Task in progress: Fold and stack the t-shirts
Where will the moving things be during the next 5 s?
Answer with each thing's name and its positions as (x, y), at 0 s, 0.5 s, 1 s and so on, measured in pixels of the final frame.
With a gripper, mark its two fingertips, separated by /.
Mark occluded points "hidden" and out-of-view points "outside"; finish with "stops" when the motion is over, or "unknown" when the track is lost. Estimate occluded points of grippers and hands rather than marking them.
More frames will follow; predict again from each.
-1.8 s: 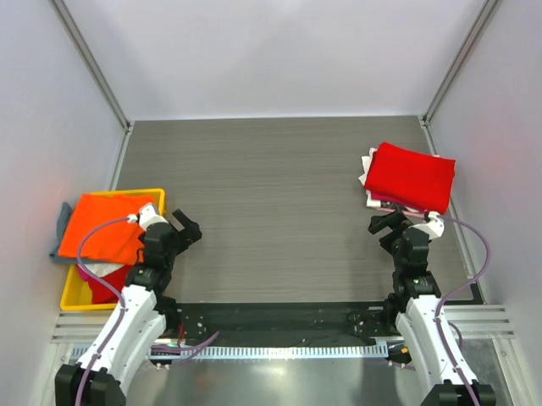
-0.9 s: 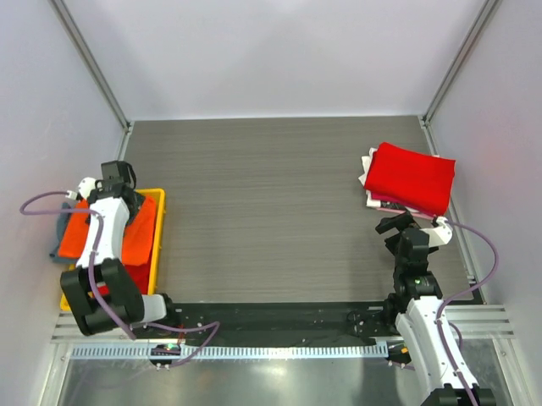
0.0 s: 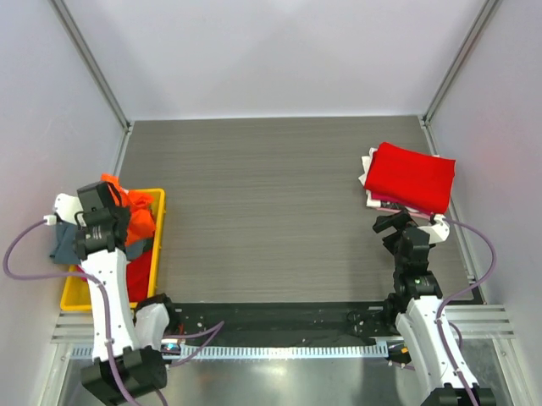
orange t-shirt: (124, 211) (191, 158) (248, 214) (274, 262) (274, 264) (275, 263) (276, 262) (271, 263) (269, 252) (268, 237) (269, 232)
robot's left gripper: (121, 217)/(121, 215) (172, 156)/(173, 154) (258, 162)/(259, 161) (245, 247)/(269, 246) (290, 241)/(309, 245) (295, 253)/(296, 254) (274, 225)/(274, 225) (215, 264)/(215, 264) (196, 260)/(196, 260) (191, 243)/(192, 243) (212, 241)/(212, 241)
robot's right gripper: (379, 218)/(397, 238) (377, 218)/(395, 237) (375, 217)/(394, 235) (363, 217)/(382, 230) (359, 217)/(376, 226) (359, 216)/(377, 226) (352, 219)/(366, 224) (305, 240)/(317, 239) (297, 255)/(309, 253) (303, 238)/(303, 238) (318, 229)/(344, 231)

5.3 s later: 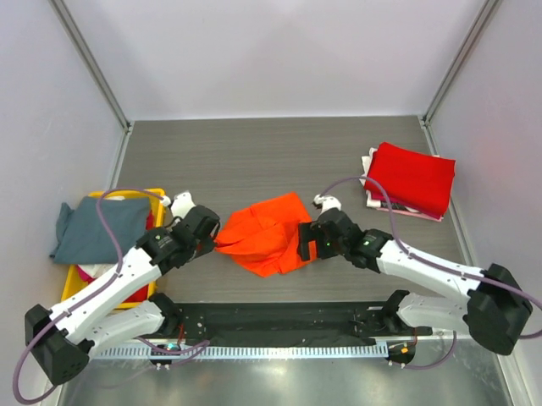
orange t-shirt: (269, 235) (269, 235) (269, 235) (269, 235) (269, 231) (264, 211) (257, 191) (272, 230) (276, 240) stops
robot's left gripper: (208, 241)/(209, 241) (205, 244)/(205, 243) (208, 241)/(208, 241) (208, 241)/(208, 241) (209, 237)/(209, 237) (182, 198)/(182, 198) (153, 152)/(153, 152) (181, 235)/(192, 220) (222, 222)/(242, 214) (277, 248)/(297, 250) (291, 280)/(309, 285)
robot's right gripper: (298, 251)/(325, 244) (291, 242)/(316, 237) (281, 264)/(296, 257) (279, 269)/(288, 264) (298, 240)/(298, 240) (357, 181)/(357, 181) (362, 141)/(362, 141) (358, 218)/(378, 228) (303, 235)/(323, 233) (334, 218)/(355, 224) (363, 222)/(382, 232)

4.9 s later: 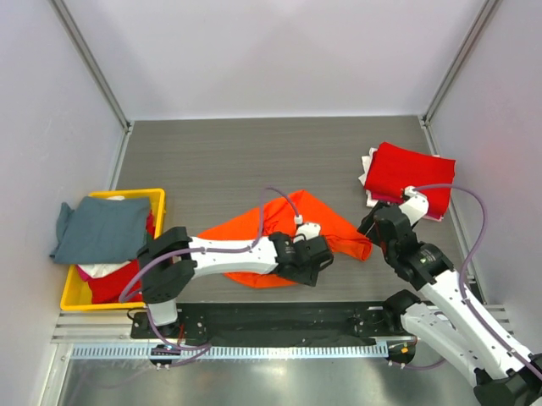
orange t-shirt: (276, 240) (276, 240) (275, 237) (277, 233) (274, 233) (274, 233) (272, 233) (261, 208) (245, 188) (240, 202) (256, 205)
robot's left gripper: (292, 275)/(310, 279) (293, 281)/(304, 284) (271, 268)/(271, 268) (227, 247)/(227, 247) (217, 247)/(217, 247) (215, 248)/(216, 248) (215, 248)/(215, 248) (190, 201)/(190, 201) (120, 153)/(120, 153) (67, 132)/(67, 132) (170, 122)/(170, 122)
robot's right gripper: (364, 220)/(382, 230) (362, 225)/(380, 234) (353, 241)/(371, 250) (350, 247)/(362, 253) (351, 242)/(365, 249) (348, 241)/(358, 245) (353, 244)/(354, 244) (357, 189)/(358, 190) (383, 138)/(383, 138) (438, 144)/(439, 144) (374, 147)/(374, 147)

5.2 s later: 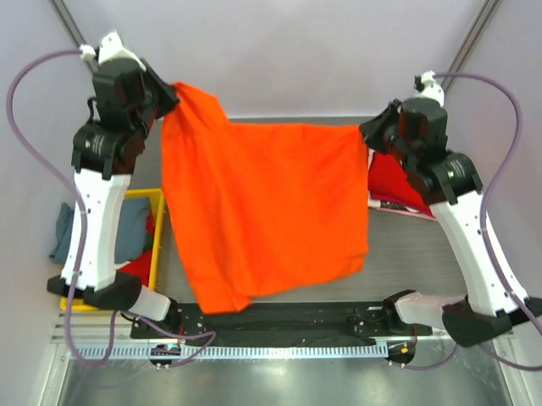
orange t-shirt: (261, 206) (239, 102) (264, 158) (266, 209) stops
robot's left gripper: (173, 87)/(173, 87) (128, 33)/(128, 33) (167, 176)/(167, 176) (178, 232)/(178, 232) (181, 229)/(181, 228) (182, 214)/(182, 214) (201, 207)/(201, 207) (195, 206)/(195, 206) (192, 204)/(192, 204) (174, 199)/(192, 193) (181, 228)/(196, 216)
robot's right gripper: (364, 126)/(365, 126) (372, 77)/(372, 77) (358, 186)/(358, 187) (356, 241)/(357, 241) (357, 246)/(358, 246) (355, 243)/(356, 243) (355, 237)/(355, 238) (356, 235)/(356, 235) (353, 231)/(361, 237) (361, 223)/(372, 232) (360, 249)/(370, 260)

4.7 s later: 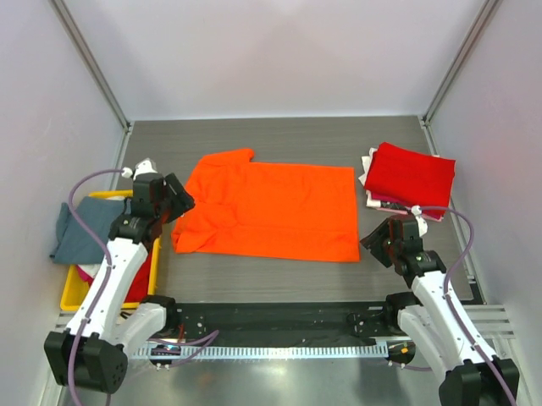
robot's left gripper: (175, 208)/(192, 198) (182, 232)/(196, 219) (184, 234)/(196, 223) (193, 254)/(203, 244) (185, 257)/(195, 248) (184, 253)/(184, 253) (171, 253)/(184, 240) (183, 255)/(194, 242) (187, 261)/(194, 249) (183, 256)/(185, 250) (183, 246)/(183, 246)
robot's right gripper: (362, 241)/(372, 251) (354, 255)/(365, 266) (357, 256)/(359, 257) (364, 249)/(364, 249) (364, 247)/(364, 247) (364, 246)/(364, 246) (366, 245)/(366, 245) (364, 247)/(365, 248) stops

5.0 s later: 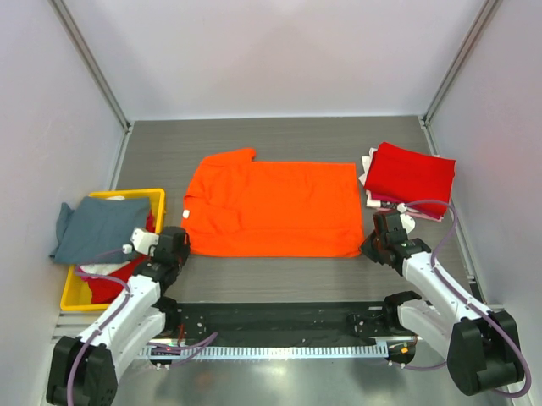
orange t-shirt: (270, 207) (263, 190) (263, 210) (266, 223) (267, 227) (264, 206) (277, 174) (270, 172) (257, 107) (263, 121) (268, 150)
robot's left gripper: (183, 246)/(183, 246) (163, 197)/(163, 197) (169, 224)/(169, 224) (181, 259)/(181, 259) (182, 259)/(182, 259) (179, 225)/(179, 225) (139, 130)/(139, 130) (153, 120)/(153, 120) (158, 49)/(158, 49) (182, 117)/(182, 117) (190, 182)/(190, 182)
robot's right gripper: (362, 249)/(362, 250) (363, 196)/(364, 196) (365, 222)/(366, 223) (367, 255)/(368, 256) (368, 259)/(369, 260) (368, 221)/(369, 221) (408, 135)/(409, 136) (398, 129)/(399, 130) (381, 61)/(381, 61) (355, 131)/(355, 131) (352, 179)/(352, 180)

